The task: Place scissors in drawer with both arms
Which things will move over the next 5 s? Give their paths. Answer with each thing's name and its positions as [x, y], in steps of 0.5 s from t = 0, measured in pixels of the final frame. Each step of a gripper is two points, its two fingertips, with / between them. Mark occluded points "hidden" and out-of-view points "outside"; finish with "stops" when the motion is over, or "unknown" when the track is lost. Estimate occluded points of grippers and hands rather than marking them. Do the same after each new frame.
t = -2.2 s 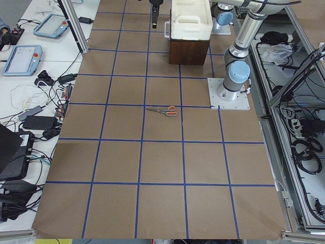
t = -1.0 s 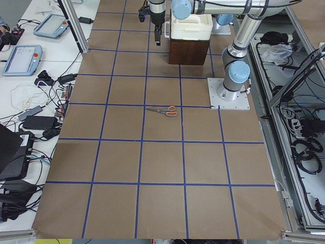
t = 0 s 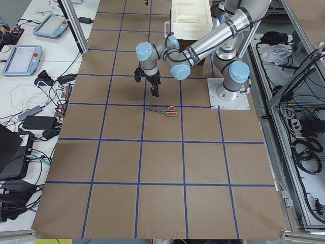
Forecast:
orange-handled scissors: [164, 111] [164, 111] [164, 111] [164, 111] [164, 111] [164, 111] [163, 110] [163, 109] [162, 93] [161, 72] [160, 50]
robot's left gripper: [158, 96]/[160, 84] [159, 108]/[160, 97] [161, 114]/[161, 103] [162, 116]/[162, 105] [164, 116]/[164, 109] [164, 114]/[164, 109] [164, 114]/[164, 109] [162, 113]/[162, 109] [157, 105]/[158, 101] [160, 78]/[160, 74] [163, 53]/[162, 49]
robot's right gripper: [148, 6]/[157, 0] [148, 17]/[159, 12] [149, 26]/[160, 22] [150, 32]/[161, 28] [152, 34]/[163, 29] [155, 34]/[166, 29] [157, 34]/[167, 29] [157, 34]/[168, 29] [157, 36]/[168, 30] [158, 37]/[169, 31] [156, 38]/[166, 32]

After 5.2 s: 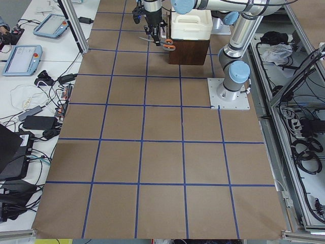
orange-handled scissors: [160, 43] [157, 40] [153, 37] stops
wooden drawer with white handle: [182, 33] [179, 33] [176, 33] [173, 33] [169, 33] [167, 33] [164, 33] [162, 33] [159, 33] stops
robot's left gripper: [159, 47]/[159, 43] [150, 38]/[150, 35] stops
robot's right gripper: [154, 38]/[165, 32] [151, 37]/[162, 32] [148, 38]/[158, 33] [144, 38]/[155, 33] [142, 37]/[153, 33] [139, 37]/[150, 33] [136, 37]/[147, 33] [134, 35]/[145, 32] [133, 35]/[144, 31] stops

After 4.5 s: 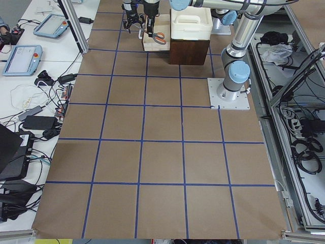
orange-handled scissors: [152, 36] [152, 36] [152, 36] [154, 38] [157, 39] [156, 39] [155, 39] [153, 37] [153, 31] [155, 28] [157, 25]
robot's left gripper: [151, 37]/[151, 34] [150, 38]/[151, 34] [151, 38]/[151, 34] [151, 38]/[153, 35] [153, 40]/[156, 37] [153, 39]/[158, 38] [152, 37]/[157, 36] [150, 36]/[156, 36] [151, 31]/[156, 31] [152, 26]/[156, 26] [156, 24]/[160, 24]
robot's right gripper: [131, 34]/[142, 30] [131, 34]/[142, 30] [131, 31]/[142, 27] [130, 19]/[140, 14] [134, 6]/outside outside outside stops

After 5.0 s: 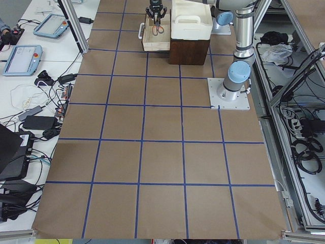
orange-handled scissors: [157, 25] [159, 26] [160, 27] [161, 28] [161, 31] [161, 33] stops
robot's left gripper: [156, 24]/[161, 24] [158, 25]/[162, 24] [158, 26]/[162, 26] [159, 27]/[163, 27] [160, 28]/[164, 28] [158, 28]/[166, 27] [153, 21]/[161, 20] [146, 15]/[152, 11] [148, 18]/[153, 10] [153, 21]/[156, 12] [152, 25]/[154, 16]

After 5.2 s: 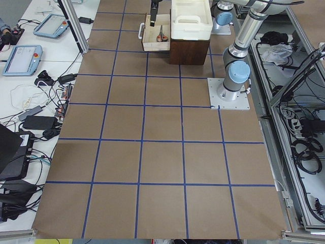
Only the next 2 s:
robot's left gripper: [152, 27]/[153, 17] [151, 32]/[152, 21] [152, 34]/[153, 23] [156, 35]/[156, 24] [156, 34]/[156, 24]

